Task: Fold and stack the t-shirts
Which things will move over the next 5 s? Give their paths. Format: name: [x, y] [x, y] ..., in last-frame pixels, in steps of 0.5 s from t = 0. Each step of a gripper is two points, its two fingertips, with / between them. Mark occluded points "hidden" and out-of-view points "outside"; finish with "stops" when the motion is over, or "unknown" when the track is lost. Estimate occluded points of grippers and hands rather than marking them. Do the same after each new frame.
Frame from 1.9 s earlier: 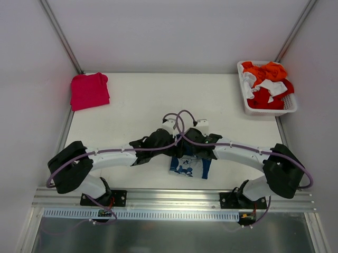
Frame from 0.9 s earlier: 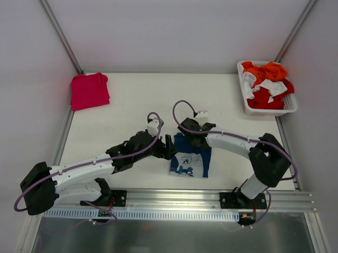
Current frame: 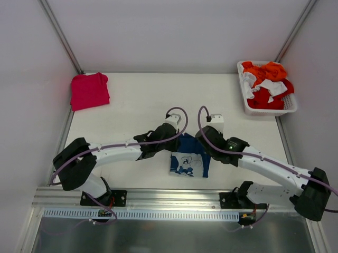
robot's left gripper: [180, 143]/[180, 143] [180, 144]/[181, 145] [180, 141]/[180, 141] [172, 144]/[172, 144] [166, 141]/[176, 143] [159, 152]/[174, 156] [156, 156]/[171, 160] [159, 157]/[172, 161] [168, 158]/[177, 162] [173, 163]/[181, 165] [175, 160]/[183, 162]
robot's right gripper: [209, 143]/[209, 143] [199, 143]/[199, 143] [200, 146]/[200, 146] [211, 151]/[211, 151] [212, 146]/[222, 147] [214, 161]/[228, 163] [218, 165]/[232, 168] [208, 162]/[222, 165] [205, 162]/[218, 165] stops

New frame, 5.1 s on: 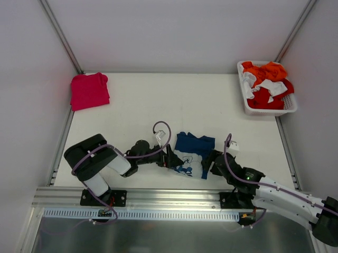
robot's left gripper: [175, 160]/[184, 162] [176, 160]/[182, 161] [179, 162]/[179, 162] [177, 159]/[178, 159] [171, 157]/[180, 160] [179, 152]/[187, 154] [178, 152]/[185, 154] [177, 155]/[182, 156] stops
robot's right gripper: [202, 162]/[215, 165] [202, 162]/[209, 164] [204, 162]/[205, 162] [203, 162]/[203, 162] [196, 160]/[210, 162] [199, 160]/[213, 163] [195, 157]/[209, 160] [190, 154]/[200, 157] [201, 160]/[212, 162] [200, 160]/[213, 163] [198, 158]/[207, 161]

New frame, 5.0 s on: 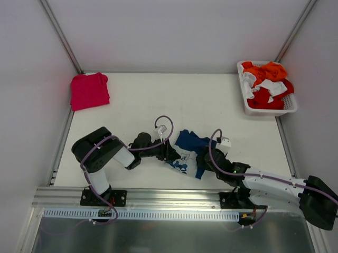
blue t-shirt with white print: [191, 154] [190, 153] [183, 146] [170, 131] [166, 131] [167, 143] [166, 148] stops
robot's left gripper: [177, 155]/[181, 156] [177, 155]/[178, 156] [174, 147]/[174, 147] [161, 128]/[162, 128] [158, 130]/[159, 130] [157, 141]/[158, 141] [152, 146]/[164, 149] [142, 144]/[156, 146] [145, 138]/[159, 139] [150, 135]/[163, 136] [157, 134]/[163, 135]
robot's right gripper: [197, 158]/[208, 161] [200, 160]/[200, 160] [195, 153]/[195, 153] [177, 130]/[177, 130] [176, 130]/[176, 130] [179, 147]/[180, 147] [173, 156]/[186, 153] [180, 151]/[195, 149] [178, 146]/[192, 146] [176, 148]/[182, 148] [179, 148]/[179, 148]

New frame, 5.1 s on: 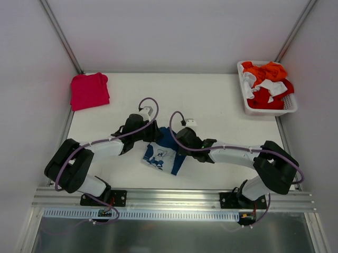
blue t-shirt with white print: [165, 150] [172, 149] [175, 149] [178, 149] [182, 149] [182, 149] [182, 147] [178, 150] stops
robot's left gripper: [158, 134]/[163, 135] [162, 130]/[167, 130] [169, 125]/[173, 125] [179, 135]/[184, 137] [176, 135]/[185, 138] [178, 139]/[186, 142] [181, 138]/[187, 139] [168, 148]/[174, 149] [166, 153]/[168, 153] [152, 134]/[169, 137] [147, 153]/[163, 157]
robot's right gripper: [179, 148]/[179, 148] [185, 144]/[185, 144] [194, 145]/[194, 145] [197, 148]/[198, 148] [193, 141]/[203, 141] [190, 142]/[190, 142] [190, 145]/[190, 145] [195, 148]/[195, 148] [194, 148]/[194, 148] [196, 137]/[214, 137] [200, 155]/[218, 155]

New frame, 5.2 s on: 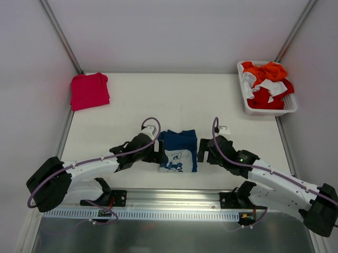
blue t-shirt with white print: [178, 151] [178, 151] [177, 151] [176, 151] [176, 151] [176, 151] [174, 145] [159, 122] [144, 107] [138, 102] [136, 105]
robot's left gripper: [150, 153]/[166, 157] [160, 154]/[174, 157] [161, 154]/[175, 157] [160, 153]/[174, 156] [166, 152]/[178, 154] [170, 154]/[172, 154] [169, 148]/[170, 148] [156, 122]/[157, 122] [137, 106]/[138, 106] [132, 105]/[133, 104] [131, 105]/[132, 105]
robot's right gripper: [198, 155]/[216, 155] [193, 154]/[210, 156] [184, 149]/[199, 151] [174, 144]/[188, 146] [172, 144]/[185, 146] [174, 147]/[174, 147] [171, 143]/[172, 143] [156, 115]/[158, 115] [140, 99]/[142, 99] [137, 100]/[138, 100] [136, 100]/[137, 100]

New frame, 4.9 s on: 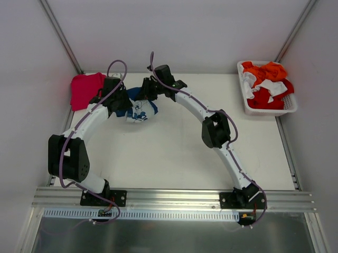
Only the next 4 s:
blue t-shirt with white print: [136, 104] [134, 105] [130, 106] [127, 108] [130, 138] stops
robot's left gripper: [131, 105]/[132, 105] [129, 106]/[130, 106] [124, 107]/[125, 107] [120, 108]/[121, 108] [115, 133]/[133, 128] [112, 122]/[130, 117] [115, 115]/[134, 116] [116, 125]/[135, 129] [117, 137]/[135, 136]
robot's right gripper: [136, 100]/[137, 100] [133, 101]/[135, 101] [129, 103]/[130, 103] [126, 106]/[127, 107] [134, 141]/[146, 140] [147, 139]/[160, 133] [165, 155]/[179, 144] [169, 168]/[183, 156] [161, 166]/[176, 154]

